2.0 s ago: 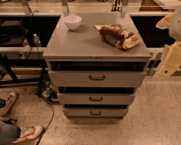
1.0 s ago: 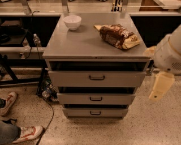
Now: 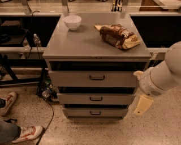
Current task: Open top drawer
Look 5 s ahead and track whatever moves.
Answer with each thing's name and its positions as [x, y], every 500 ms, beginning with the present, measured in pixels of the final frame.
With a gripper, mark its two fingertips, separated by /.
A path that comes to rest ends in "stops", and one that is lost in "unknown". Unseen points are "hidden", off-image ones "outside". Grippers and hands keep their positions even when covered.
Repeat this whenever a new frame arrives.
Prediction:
grey top drawer: [97, 75] [97, 75] [97, 75] [97, 75] [97, 75] [97, 75] [97, 75] [97, 76] [97, 76] [98, 82] [98, 84]
robot gripper: [133, 74]/[136, 114] [132, 74]/[135, 114] [125, 73]/[129, 111] [119, 71]/[124, 106] [116, 68]/[120, 100] [116, 66]/[121, 96] [117, 64]/[121, 93] [121, 66]/[125, 93] [126, 71]/[128, 93] [130, 83]/[132, 95] [131, 86]/[133, 95]

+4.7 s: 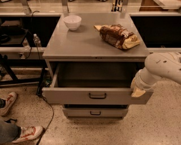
robot gripper: [131, 87]/[133, 96] [131, 86]/[133, 94] [131, 86]/[132, 94] [131, 86]/[132, 94] [130, 85]/[132, 94] [130, 85]/[132, 94] [130, 84]/[132, 94] [129, 74]/[135, 101] [129, 73]/[137, 104] [129, 78]/[136, 105] [130, 84]/[134, 103]

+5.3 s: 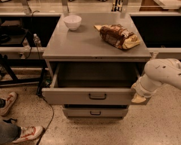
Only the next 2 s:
grey top drawer: [98, 85] [98, 90] [98, 91] [98, 90] [98, 89]
robot gripper: [131, 88]/[133, 101] [134, 97]/[136, 108] [134, 99]/[137, 110] [134, 97]/[137, 110] [133, 89]/[137, 111]

